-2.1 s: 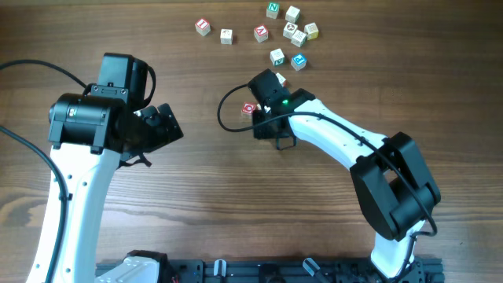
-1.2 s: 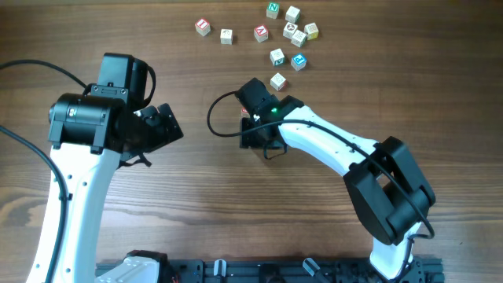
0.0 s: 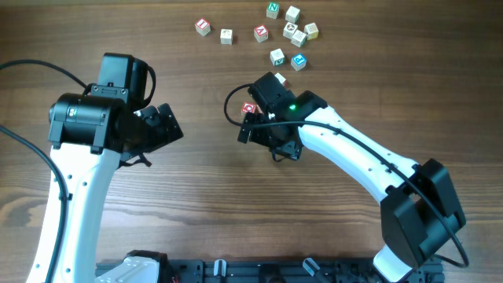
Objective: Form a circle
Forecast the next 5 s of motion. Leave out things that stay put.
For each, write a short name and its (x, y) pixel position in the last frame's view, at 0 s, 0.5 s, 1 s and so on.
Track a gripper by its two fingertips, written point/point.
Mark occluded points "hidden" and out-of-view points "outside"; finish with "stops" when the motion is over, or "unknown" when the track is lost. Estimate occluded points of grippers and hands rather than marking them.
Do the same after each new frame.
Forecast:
robot's right gripper: (245, 137)/(280, 150) (260, 134)/(284, 163) (252, 130)/(288, 138) (236, 130)/(261, 145) (253, 135)/(263, 142) (247, 132)/(258, 132) (253, 128)/(263, 128) (258, 125)/(268, 125) (256, 124)/(266, 125) (251, 127)/(261, 128) (244, 125)/(268, 130)

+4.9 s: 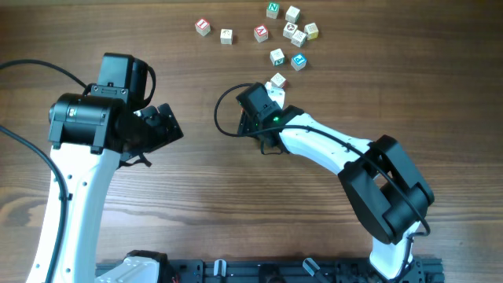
robot's right gripper: (244, 123)/(266, 128) (250, 119)/(267, 123) (273, 130)/(273, 130) (273, 124)/(274, 124) (268, 124)/(268, 124) (265, 123)/(266, 123) (267, 129)/(267, 129) (262, 131)/(263, 131) (263, 127)/(263, 127) (264, 130)/(264, 130) (259, 139)/(259, 139)

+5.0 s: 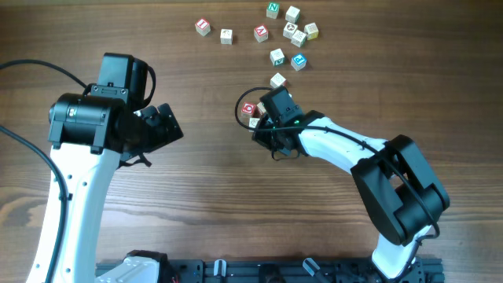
robot's right gripper: (259, 139)/(259, 139) (251, 135)/(252, 135) (254, 147)/(254, 147) (240, 125)/(264, 128) (243, 120)/(261, 121) (244, 122)/(260, 122) (247, 123)/(257, 123) (251, 126)/(260, 127) (253, 127)/(262, 128) (250, 124)/(261, 125) (245, 123)/(265, 125)

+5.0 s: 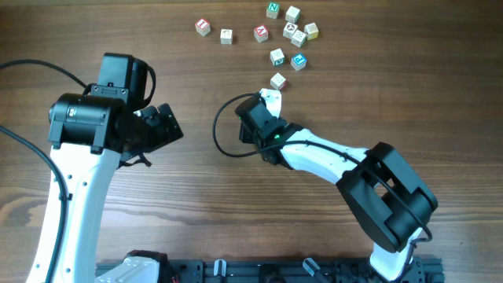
robot's right gripper: (245, 123)/(265, 125) (251, 107)/(271, 110) (283, 86)/(285, 86) (270, 84)/(270, 84) (265, 88)/(266, 88) (265, 95)/(266, 95) (261, 98)/(261, 98) (264, 93)/(265, 93) (257, 94)/(257, 94) (253, 99)/(253, 99) (251, 102)/(251, 102)

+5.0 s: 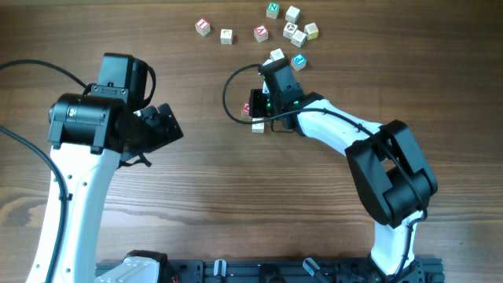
robot's right gripper: (251, 102)/(251, 102) (251, 103)/(251, 103) (251, 103)/(251, 103) (251, 103)/(251, 103) (250, 104)/(251, 104) (253, 102)/(254, 102) (241, 100)/(241, 100) (260, 95)/(260, 95) (278, 90)/(279, 90) (284, 88)/(284, 88) (259, 89)/(259, 89)

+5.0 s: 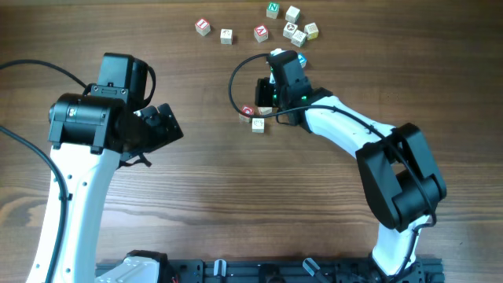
white letter block: (258, 125) (258, 125) (258, 125) (258, 125) (258, 125) (258, 125) (258, 125) hidden (256, 139) stops
robot's right gripper: (259, 89)/(259, 89) (259, 100)/(259, 100) (257, 103)/(257, 103) (260, 95)/(260, 95) (261, 99)/(261, 99) (259, 97)/(259, 97) (254, 113)/(254, 113) (256, 115)/(256, 115) (253, 128)/(254, 128) (272, 103)/(273, 103) (276, 104)/(276, 104)

